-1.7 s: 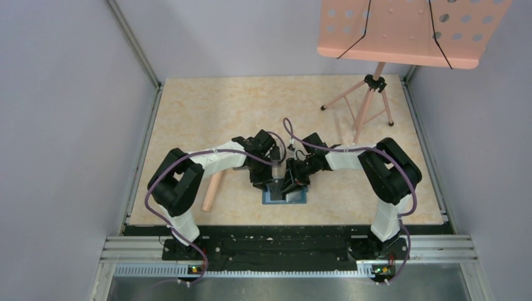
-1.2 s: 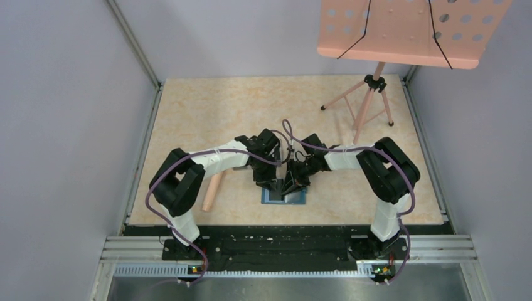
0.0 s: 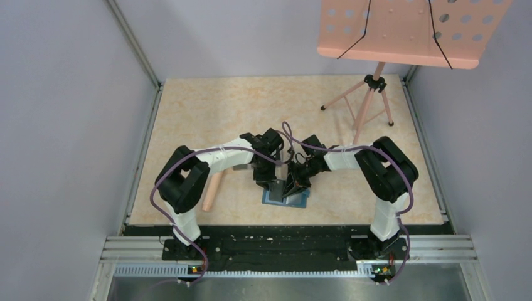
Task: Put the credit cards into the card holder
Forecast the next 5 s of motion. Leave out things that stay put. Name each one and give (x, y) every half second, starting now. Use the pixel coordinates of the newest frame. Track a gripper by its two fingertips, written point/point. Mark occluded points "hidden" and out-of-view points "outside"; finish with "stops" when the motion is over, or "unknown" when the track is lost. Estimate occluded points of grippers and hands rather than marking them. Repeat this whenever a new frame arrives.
blue card holder: (285, 195) (284, 195) (283, 194) (279, 192) (277, 189) stops
robot's left gripper: (269, 189)/(272, 189) (273, 187)/(278, 187) (276, 187)/(276, 187) (270, 185)/(270, 185) (274, 181)/(274, 181) (275, 181)/(275, 181) (277, 181)/(277, 181) (272, 181)/(272, 181) (287, 185)/(294, 184) (297, 180)/(306, 178) (268, 144)/(275, 139)
robot's right gripper: (282, 195)/(283, 196) (282, 196)/(283, 196) (283, 196)/(284, 196) (284, 191)/(286, 192) (297, 185)/(299, 185) (302, 183)/(305, 182) (304, 188)/(306, 187) (309, 191)/(310, 191) (309, 192)/(310, 191) (307, 186)/(308, 186) (293, 161)/(297, 161)

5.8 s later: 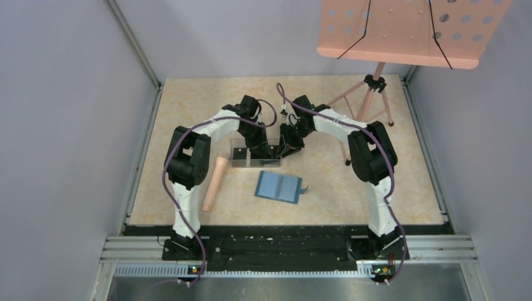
black credit card: (268, 152) (268, 152) (268, 153) (269, 155) (269, 154) (268, 155) (268, 154) (268, 153) (268, 150) (269, 145) (277, 147)
black credit card: (245, 154) (245, 155) (246, 156) (244, 156) (246, 152) (247, 154) (255, 155) stops
peach cylindrical stick: (214, 184) (214, 184) (214, 184) (214, 184) (214, 184) (214, 184) (214, 184) (213, 184) (210, 184) (203, 183) (201, 183)
robot's left gripper: (265, 155)/(270, 153) (267, 156)/(269, 156) (268, 157)/(269, 157) (267, 158)/(269, 157) (267, 156)/(268, 156) (269, 154)/(270, 154) (272, 154)/(274, 154) (272, 155)/(272, 155) (265, 149)/(265, 149) (268, 143)/(268, 143) (275, 145)/(275, 145)
robot's right gripper: (278, 156)/(282, 157) (278, 157)/(282, 157) (279, 157)/(283, 157) (280, 160)/(282, 160) (280, 161)/(282, 162) (280, 162)/(282, 162) (280, 162)/(282, 162) (280, 161)/(282, 162) (275, 146)/(283, 148) stops

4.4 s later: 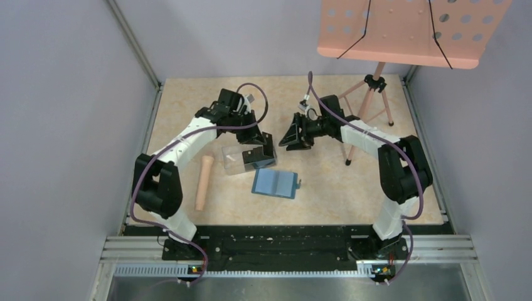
blue card holder: (275, 183) (275, 183) (275, 183) (276, 182) (279, 179) (282, 176) (283, 175) (277, 173) (274, 170) (277, 170) (281, 170)
clear plastic box: (249, 157) (249, 157) (249, 157) (249, 157) (251, 156) (253, 155) (253, 154) (253, 148) (253, 143) (253, 141) (251, 137)
black credit card: (268, 144) (277, 148) (280, 147) (283, 152) (289, 161) (295, 169) (295, 171) (292, 167) (287, 164) (277, 159) (275, 151)
black credit card: (255, 155) (255, 155) (256, 155) (257, 155) (259, 154) (261, 152) (262, 152) (263, 147) (264, 144) (262, 141) (258, 134)
robot's left gripper: (266, 143)/(266, 143) (275, 145)/(275, 145) (275, 146)/(277, 145) (258, 168)/(264, 166) (250, 188)/(256, 187) (264, 189)/(270, 188) (263, 183)/(271, 183) (258, 164)/(265, 163) (252, 161)/(260, 159) (256, 173)/(261, 171) (259, 175)/(264, 174)
robot's right gripper: (279, 145)/(286, 149) (279, 147)/(280, 150) (280, 147)/(280, 147) (288, 157)/(288, 157) (294, 169)/(294, 169) (298, 173)/(298, 173) (297, 173)/(297, 173) (294, 171)/(294, 171) (291, 167)/(291, 167) (278, 162)/(278, 162) (277, 156)/(277, 156)

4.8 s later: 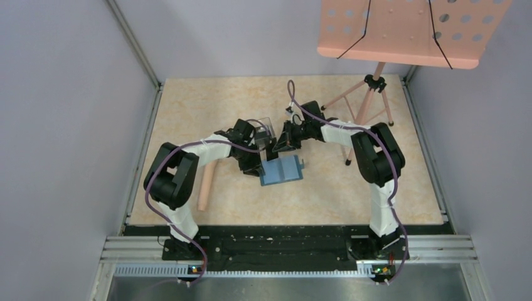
black credit card: (272, 149) (281, 155) (285, 161) (283, 164) (284, 164) (285, 163) (283, 162) (284, 164) stops
robot's right gripper: (273, 151)/(273, 151) (287, 161)/(287, 161) (287, 163)/(287, 163) (283, 166)/(283, 166) (286, 166)/(286, 166) (287, 164)/(287, 164) (284, 163)/(284, 163) (286, 165)/(286, 165) stops

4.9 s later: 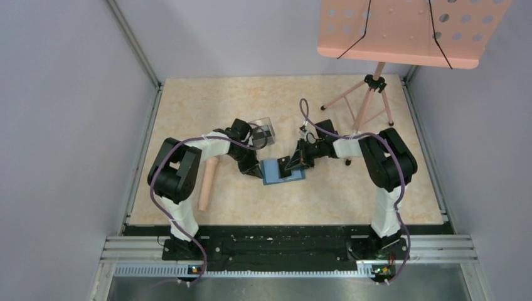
blue card holder: (283, 170) (284, 170) (284, 170) (285, 170) (285, 171) (285, 172) (286, 172) (292, 171) (300, 168) (302, 167) (298, 171)
black credit card: (284, 167) (285, 168) (287, 169) (287, 169) (287, 170) (282, 171) (282, 171) (288, 170) (295, 168) (299, 166) (294, 171)
robot's right gripper: (285, 169)/(286, 169) (287, 170)/(287, 170) (288, 170)/(288, 170) (289, 171)/(289, 171) (288, 172)/(288, 172) (284, 173)/(284, 173) (278, 172)/(285, 174) (279, 172)/(292, 172) (282, 170)/(299, 169) (288, 168)/(305, 164) (281, 174)/(297, 170)

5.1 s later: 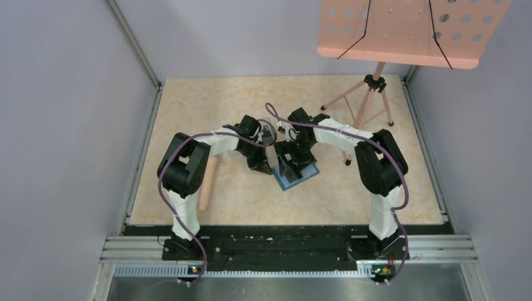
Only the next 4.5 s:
clear plastic box: (251, 136) (251, 136) (251, 136) (249, 137) (249, 137) (248, 143) (247, 149) stops
black credit card: (258, 133) (258, 133) (258, 133) (258, 133) (258, 133) (258, 139) (257, 146) stops
robot's left gripper: (272, 173)/(272, 173) (273, 174)/(273, 174) (273, 173)/(273, 173) (263, 162)/(267, 160) (254, 139)/(259, 135) (253, 141)/(256, 140) (254, 151)/(257, 149) stops
robot's right gripper: (281, 175)/(298, 171) (286, 175)/(301, 170) (286, 176)/(289, 176) (279, 170)/(289, 169) (273, 132)/(283, 134) (268, 140)/(273, 141) (268, 152)/(274, 154) (266, 151)/(272, 153) (267, 153)/(271, 155) (268, 154)/(272, 156)

